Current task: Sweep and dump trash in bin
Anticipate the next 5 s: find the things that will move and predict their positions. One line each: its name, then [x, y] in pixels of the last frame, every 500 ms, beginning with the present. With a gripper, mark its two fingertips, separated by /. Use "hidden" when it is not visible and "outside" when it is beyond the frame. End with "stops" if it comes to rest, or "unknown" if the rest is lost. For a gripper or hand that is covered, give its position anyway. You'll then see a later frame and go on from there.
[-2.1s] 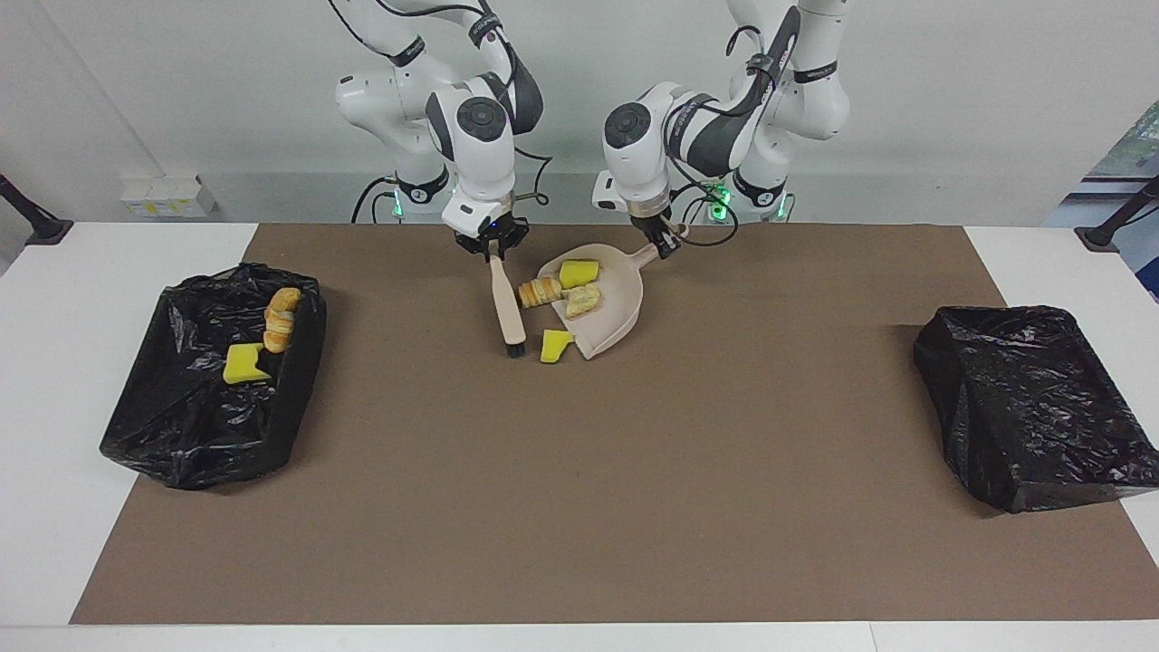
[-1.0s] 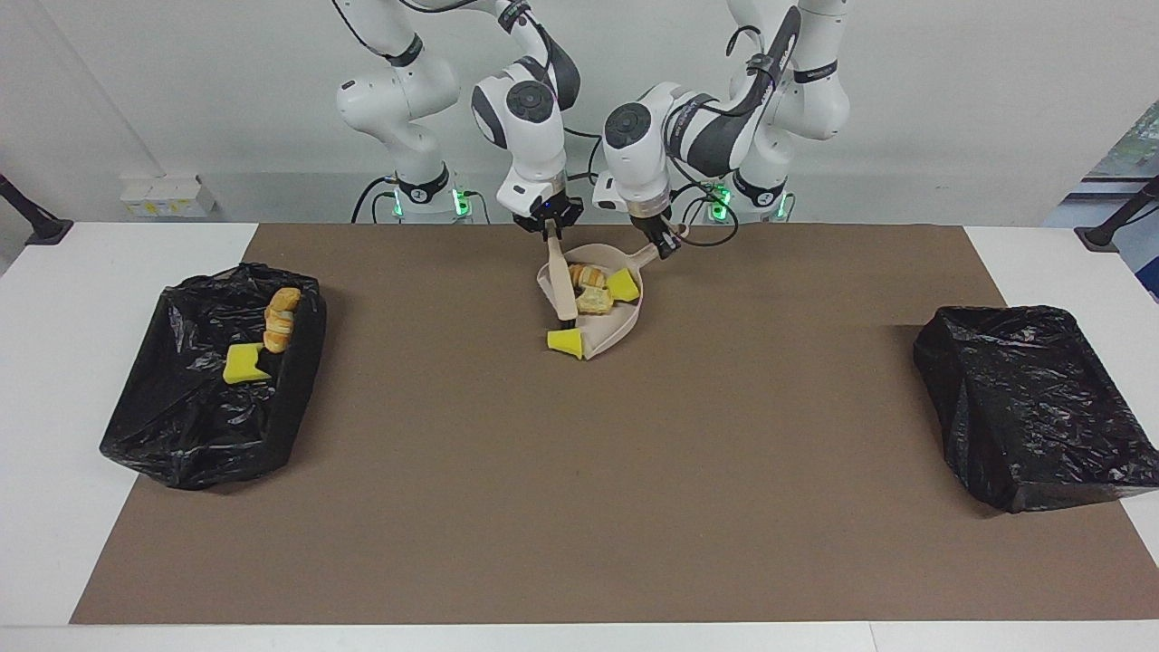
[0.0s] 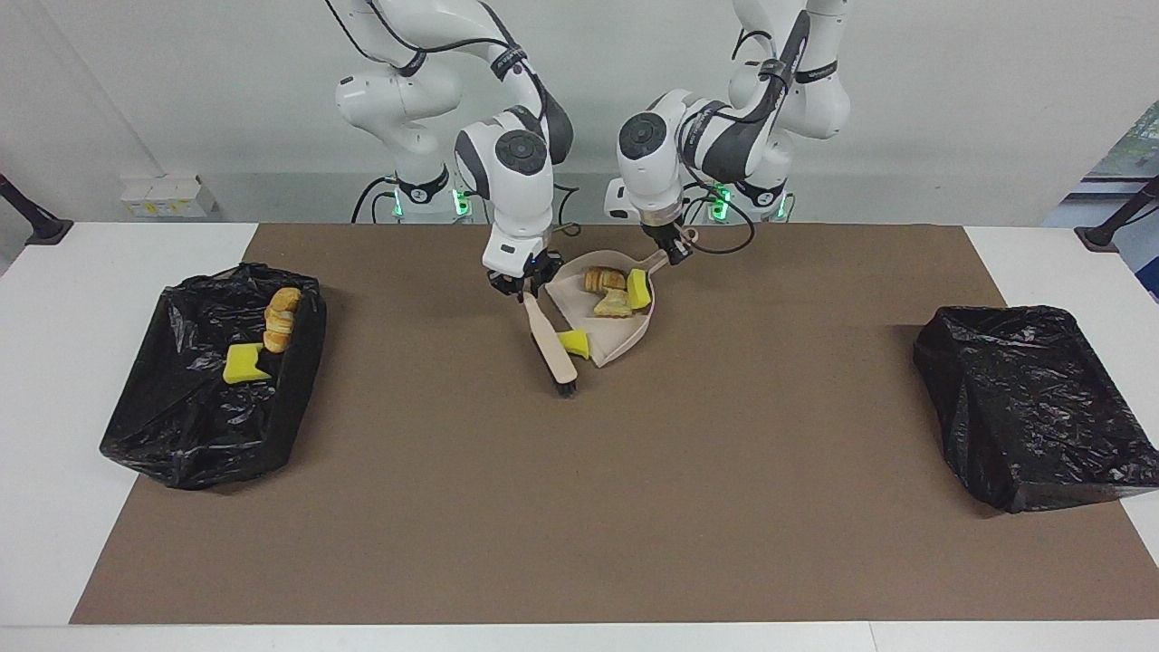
beige hand brush: [549, 339] [557, 330] [562, 315] [549, 311] [540, 303] [560, 277] [565, 250] [570, 241] [526, 260] [530, 268] [558, 268]
beige dustpan: [603, 304] [603, 304] [603, 304] [605, 303] [603, 302] [603, 307] [603, 321] [594, 337] [648, 354] [833, 359] [918, 355]
yellow-green sponge: [572, 342] [581, 331] [588, 313] [581, 309] [567, 304] [578, 298] [574, 301] [576, 324] [627, 339] [807, 342] [888, 336]
yellow sponge: [637, 288] [637, 288] [637, 290] [637, 296] [635, 301] [634, 309] [639, 325] [634, 339] [692, 357] [891, 360] [983, 355]
striped croissant: [605, 279] [605, 279] [606, 279] [610, 279] [610, 280] [609, 285] [608, 297] [598, 310] [647, 328] [821, 333] [904, 327]
pale bread piece: [612, 304] [614, 304] [616, 302] [617, 299] [615, 302] [615, 307] [615, 319] [609, 335] [661, 354] [848, 361] [931, 356]
robot's left gripper: [664, 252]/[673, 263] [664, 252]/[673, 263] [664, 253]/[673, 263] [668, 254]/[676, 265] [672, 258]/[680, 270] [668, 267]/[675, 279] [670, 282]/[678, 293] [663, 300]/[672, 311] [741, 324]/[751, 336] [903, 322]/[918, 335] [1063, 306]/[1082, 319]
robot's right gripper: [522, 299]/[533, 295] [512, 297]/[521, 289] [531, 276]/[539, 268] [508, 281]/[516, 273] [493, 273]/[502, 265] [530, 242]/[540, 235] [529, 211]/[540, 204] [531, 204]/[543, 197] [475, 225]/[488, 221] [501, 226]/[514, 223] [568, 225]/[581, 224]

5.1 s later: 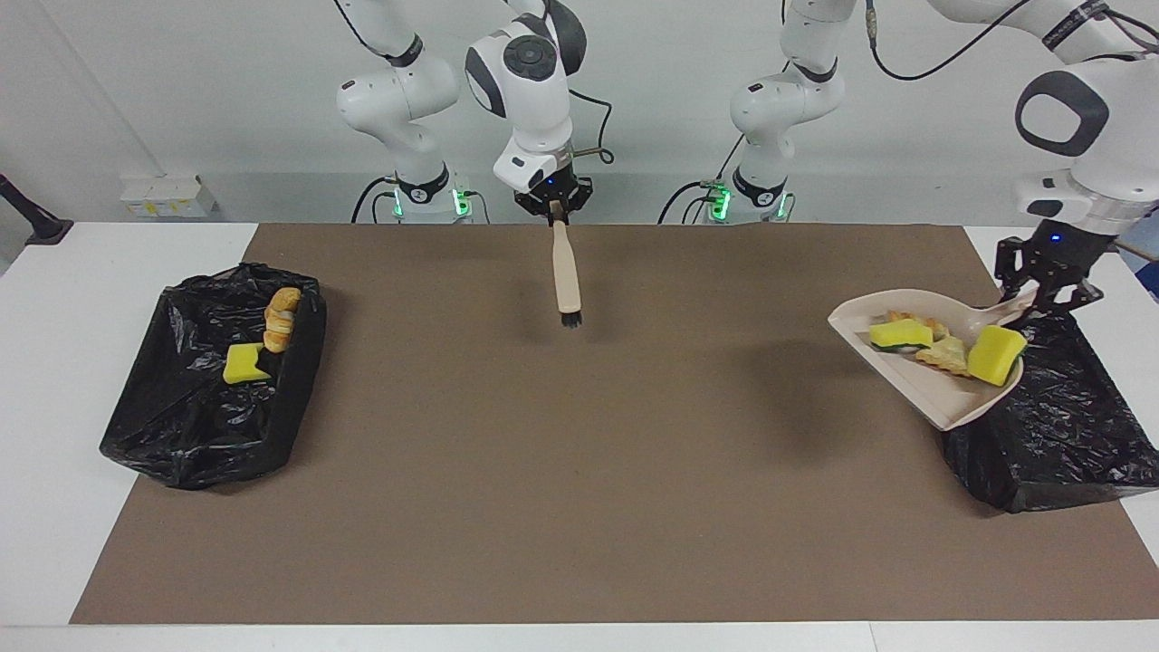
beige hand brush: [565, 268] [595, 266] [593, 262] [590, 256] stops
beige dustpan: [931, 353] [1087, 357] [1124, 365] [1140, 354] [1157, 340] [1126, 327] [962, 348] [830, 377] [675, 406] [642, 417] [610, 427]
yellow-green sponge: [900, 335] [1018, 351] [1031, 373] [1031, 375] [1022, 364] [1025, 359] hidden [1025, 359] stops
yellow sponge: [996, 353] hidden hidden [1117, 404] [1079, 422] stops
striped croissant: [916, 326] [1066, 328] [1098, 336] [1065, 331] [1023, 330] [1023, 330] hidden [1023, 330] stops
pale bread piece: [944, 355] [1099, 356] [1127, 364] [1082, 364] [1052, 366] stops
robot's left gripper: [1096, 305]/[1115, 318] outside outside outside outside outside [1042, 288]/[1057, 305] [845, 309]/[861, 321] [683, 325]/[700, 329] [617, 343]/[634, 344] [584, 358]/[606, 359]
robot's right gripper: [576, 225]/[589, 224] [587, 230]/[599, 229] [579, 231]/[608, 230] [534, 242]/[581, 246] [466, 272]/[517, 275] [373, 271]/[428, 270] [287, 239]/[349, 240] [271, 225]/[332, 227] [262, 220]/[322, 223] [252, 223]/[314, 225] [241, 230]/[304, 232]

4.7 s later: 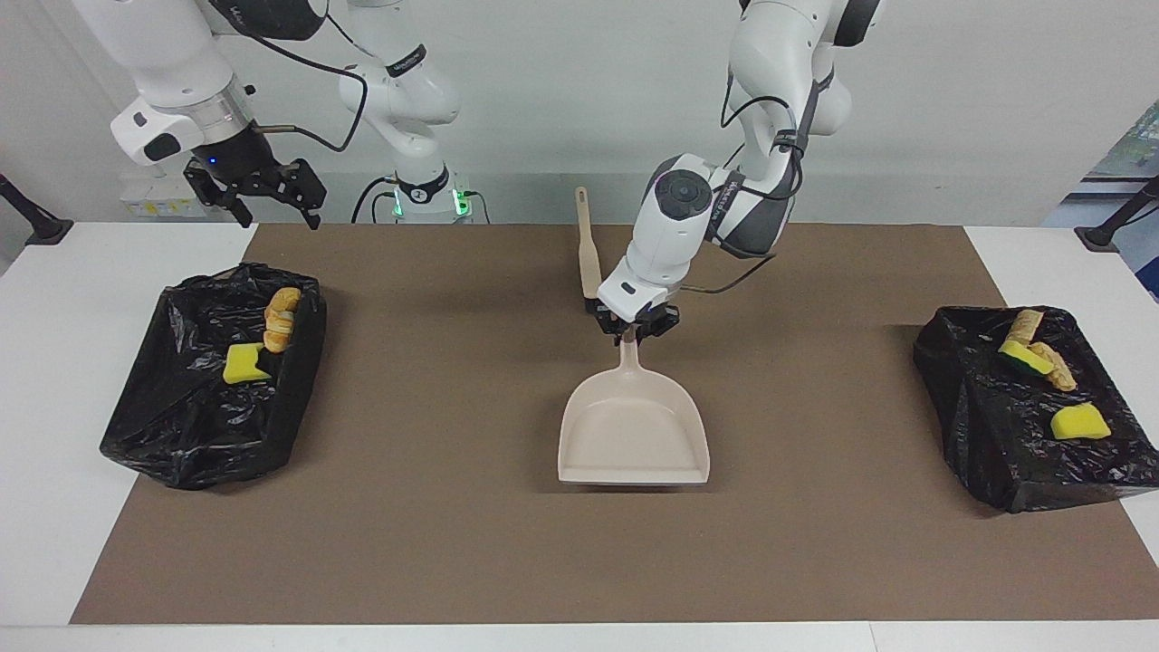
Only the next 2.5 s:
beige dustpan: [632, 420] [600, 431] [594, 434] stops
robot's left gripper: [607, 348]/[623, 349] [582, 357]/[616, 360] [671, 344]/[722, 347] [795, 297]/[851, 302] [885, 242]/[949, 249] [900, 216]/[967, 223]
robot's right gripper: [251, 228]/[314, 229] [236, 229]/[298, 232] [246, 226]/[310, 227] [248, 229]/[311, 233] [248, 226]/[309, 232] [275, 216]/[337, 220]

